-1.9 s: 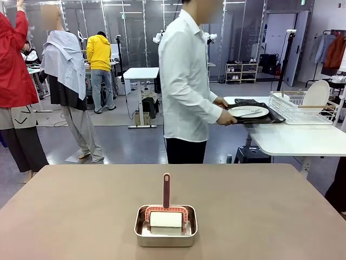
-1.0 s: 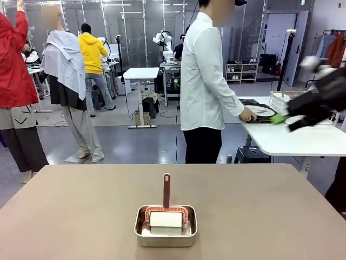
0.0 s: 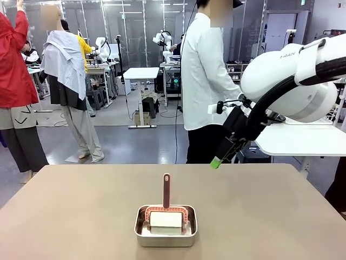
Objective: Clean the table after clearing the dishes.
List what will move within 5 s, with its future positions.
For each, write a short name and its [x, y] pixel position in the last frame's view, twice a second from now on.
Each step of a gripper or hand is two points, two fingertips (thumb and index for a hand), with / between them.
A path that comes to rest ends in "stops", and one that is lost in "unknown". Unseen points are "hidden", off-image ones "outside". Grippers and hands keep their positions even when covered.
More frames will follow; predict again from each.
pink lint roller: [167, 205] [167, 205] [167, 205] [167, 205] [167, 205] [167, 205] [167, 205] [167, 205] [167, 205] [168, 200] [177, 179]
hand on the left: outside outside outside [258, 93]/[256, 97] outside outside outside outside outside outside [271, 87]/[271, 93]
robot's right gripper: [228, 160]/[214, 166] [228, 159]/[214, 166] [190, 158]/[183, 170] [171, 159]/[169, 173] [167, 169]/[165, 182] [167, 175]/[165, 188] [167, 181]/[165, 193] [168, 186]/[166, 195] [168, 192]/[167, 195] [167, 193]/[166, 196] [177, 166]/[175, 168]

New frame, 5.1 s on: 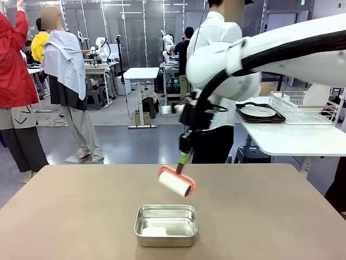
pink lint roller: [178, 175] [208, 184] [212, 187] [217, 188] [222, 189] [220, 195] [224, 196] [245, 196] [269, 196] [289, 196] [307, 187]
metal cutlery: [254, 109] hidden hidden hidden [251, 75] [255, 73] [254, 73] [252, 75] [252, 77] [275, 76] [283, 93]
dark gray cloth: hidden hidden hidden hidden [259, 77] [259, 77] [258, 79] [258, 79] [254, 78] hidden [245, 91]
hand on the left: [271, 87]/[271, 93] outside [264, 91]/[263, 96] [259, 85]/[259, 89] [254, 79]/[254, 83] [254, 74]/[256, 78] [251, 75]/[252, 78] [250, 74]/[251, 77] [248, 75]/[250, 79] [275, 79]/[275, 82] [283, 89]/[282, 94]
hand on the right: outside outside outside outside [254, 73]/[258, 76] [255, 71]/[258, 75] [251, 73]/[256, 76] [250, 72]/[255, 76] [248, 72]/[252, 75] outside [242, 86]/[245, 90]
robot's right gripper: [184, 162]/[181, 163] [219, 175]/[215, 173] [224, 180]/[220, 177] [226, 180]/[222, 177] [234, 183]/[230, 179] [230, 190]/[227, 186] [236, 191]/[232, 187] [257, 189]/[253, 186] [280, 189]/[275, 186] [301, 187]/[295, 185] [316, 177]/[309, 176]

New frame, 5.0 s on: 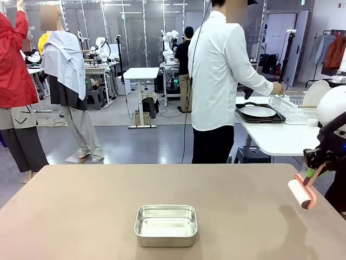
pink lint roller: [307, 187] [308, 181] [309, 181] [310, 181] [310, 181] [274, 170] [236, 164] [193, 176] [163, 186] [158, 193] [160, 196]
white plate: [258, 111] [258, 111] [252, 105] [246, 99] [256, 101] hidden hidden hidden hidden hidden hidden
dark gray cloth: [245, 91] [240, 105] [247, 98] [255, 91] [249, 94] hidden hidden hidden hidden hidden hidden
hand on the left: [283, 89]/[282, 94] [269, 107]/[268, 112] [261, 102]/[261, 106] [254, 97]/[254, 101] [259, 98]/[258, 103] outside outside outside outside outside outside
hand on the right: [242, 86]/[245, 90] outside outside [250, 88]/[256, 91] outside outside outside outside outside outside outside
robot's right gripper: [316, 177]/[309, 176] [317, 169]/[310, 169] [319, 169]/[312, 168] [319, 169]/[312, 168] [319, 169]/[312, 168] [290, 147]/[284, 149] [230, 151]/[226, 155] [185, 160]/[182, 165] [161, 173]/[159, 178] [158, 177]/[157, 182] [160, 179]/[158, 184]

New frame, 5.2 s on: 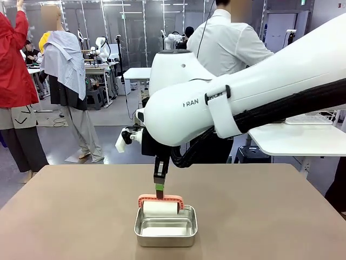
pink lint roller: [161, 197] [157, 202] [158, 206] [161, 208] [165, 210] [169, 210] stops
hand on the left: outside outside [212, 132]/[215, 136] [217, 132]/[220, 135] [227, 130]/[226, 133] [232, 128]/[226, 132] [212, 129]/[208, 134] [176, 132]/[173, 136] [140, 134]/[138, 139] [140, 142]/[137, 148] [149, 148]/[146, 154]
hand on the right: outside outside outside outside outside outside outside outside [194, 135]/[193, 141] [197, 145]/[197, 151] [205, 153]/[205, 160]
robot's right gripper: [160, 184]/[159, 189] [158, 191]/[156, 196] [163, 192]/[162, 197] [165, 197]/[164, 202] [169, 193]/[169, 197] [172, 196]/[172, 202] [171, 184]/[169, 198] stops

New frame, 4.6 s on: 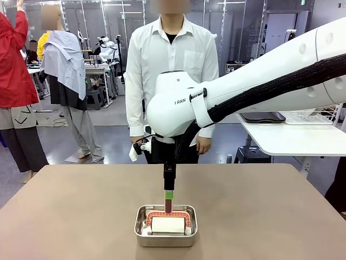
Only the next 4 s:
hand on the left: [142, 144]/[139, 149] [150, 149]/[148, 155] [142, 152]/[141, 159] [139, 153]/[138, 160] [137, 154]/[135, 160] [138, 154]/[136, 160] [137, 154]/[135, 160] [135, 154]/[134, 161] [134, 154]/[132, 161]
hand on the right: [198, 147]/[198, 154] [207, 155]/[207, 161] [200, 157]/[201, 162] [196, 157]/[197, 162] [193, 157]/[194, 163] [194, 157]/[195, 163] [193, 157]/[194, 163] stops
robot's right gripper: [170, 182]/[168, 198] [170, 182]/[168, 198] [186, 164]/[179, 170] [235, 137]/[227, 123] [294, 150]/[290, 127] [343, 180]/[340, 154] outside stops

